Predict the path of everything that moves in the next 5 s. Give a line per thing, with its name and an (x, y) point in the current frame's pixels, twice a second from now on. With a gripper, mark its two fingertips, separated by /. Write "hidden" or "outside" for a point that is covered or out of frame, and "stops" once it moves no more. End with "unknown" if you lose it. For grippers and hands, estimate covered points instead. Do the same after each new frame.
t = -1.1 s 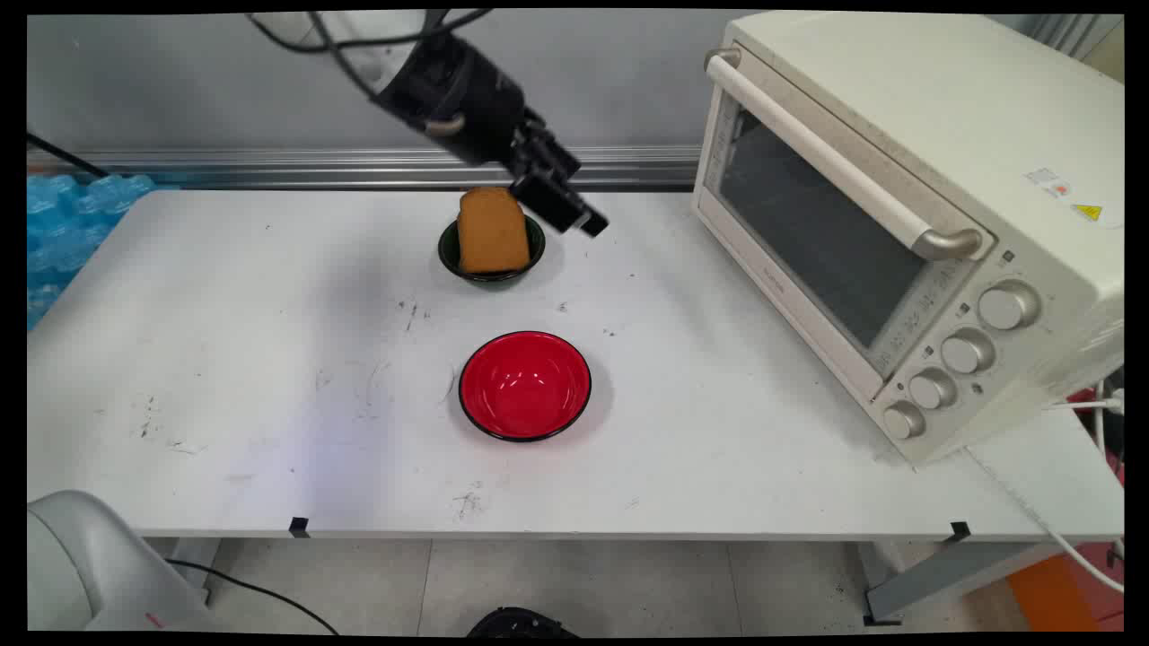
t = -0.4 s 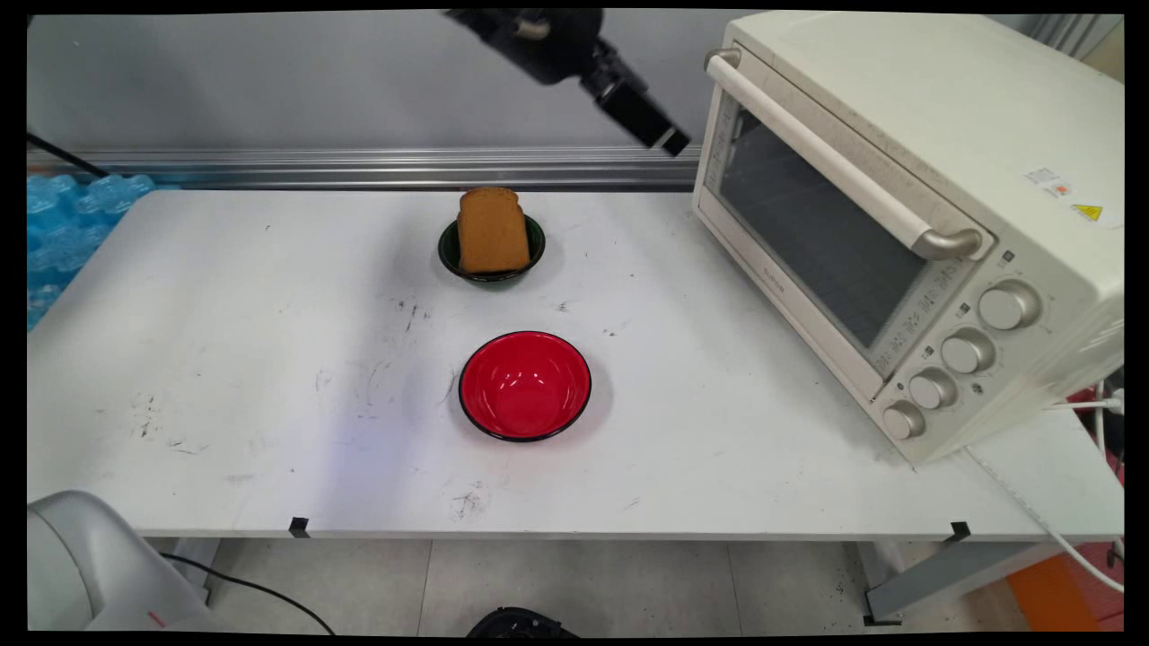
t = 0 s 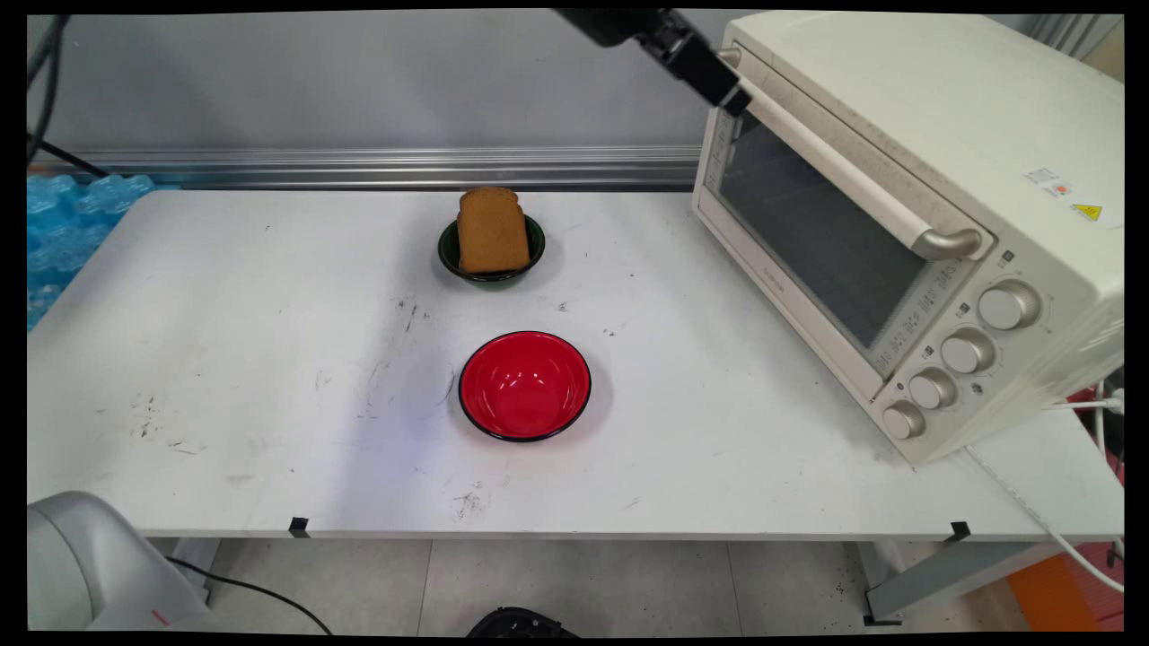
toaster oven door with handle: (819, 215) (819, 215) (819, 215) (819, 215) (818, 215) (817, 215) (806, 218) (789, 231) (771, 246) (756, 258) (741, 271)
black robot gripper: (743, 104)/(732, 108) (793, 84)/(786, 91) (819, 79)/(810, 90) (834, 55)/(818, 88) (841, 74)/(818, 109) (836, 88)/(812, 120) (818, 108)/(795, 137) (779, 142)/(757, 169) (744, 172)/(724, 194) (716, 200)/(698, 219) (689, 228)/(673, 244)

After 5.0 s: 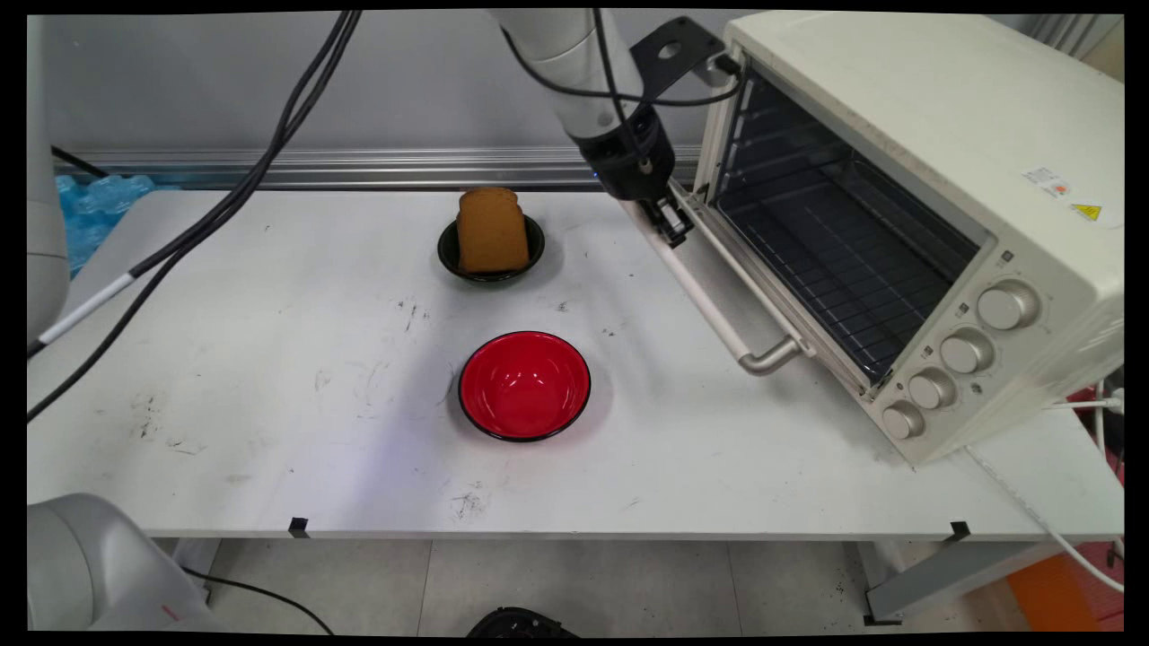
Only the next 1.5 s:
toaster oven door with handle: (741, 271) (732, 283) (725, 294) (720, 303)
black robot gripper: (689, 228)/(673, 244) (665, 249)/(652, 262) (651, 273)/(638, 281) (643, 284)/(627, 293)

